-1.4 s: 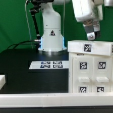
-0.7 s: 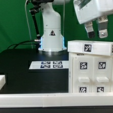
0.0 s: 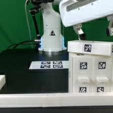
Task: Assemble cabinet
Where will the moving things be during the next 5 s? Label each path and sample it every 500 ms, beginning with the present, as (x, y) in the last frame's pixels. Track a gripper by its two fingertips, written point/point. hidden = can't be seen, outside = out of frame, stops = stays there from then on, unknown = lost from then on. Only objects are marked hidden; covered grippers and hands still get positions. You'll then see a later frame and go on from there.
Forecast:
gripper: (84, 40)/(109, 35) (81, 39)/(111, 34) (79, 39)/(109, 34) (83, 39)/(104, 35) (88, 43)/(102, 39) (86, 47)/(99, 44) (86, 47)/(98, 44) (83, 47)/(100, 45) (81, 47)/(102, 45) (82, 47)/(102, 45) (84, 47)/(99, 45)

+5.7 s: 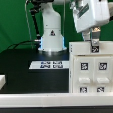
white cabinet top with tags: (92, 48) (92, 49) (91, 49) (91, 49) (91, 49) (91, 49) (91, 49) (91, 49) (91, 49) (91, 49) (90, 50)
gripper: (89, 46)/(95, 46) (93, 46)/(91, 47) (95, 42)/(92, 42) (94, 39)/(96, 37) (87, 39)/(109, 35) (84, 39)/(112, 33) (83, 39)/(112, 34) (85, 40)/(108, 36) (86, 44)/(104, 40) (79, 50)/(96, 46) (81, 50)/(94, 47)

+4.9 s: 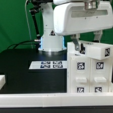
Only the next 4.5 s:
gripper: (81, 50)/(95, 47) (79, 49)/(96, 47) (79, 49)/(99, 47) (81, 49)/(100, 48) (85, 49)/(99, 49) (89, 48)/(97, 50) (92, 48)/(92, 50) (93, 39)/(97, 40) (97, 32)/(103, 30) (97, 33)/(104, 32)

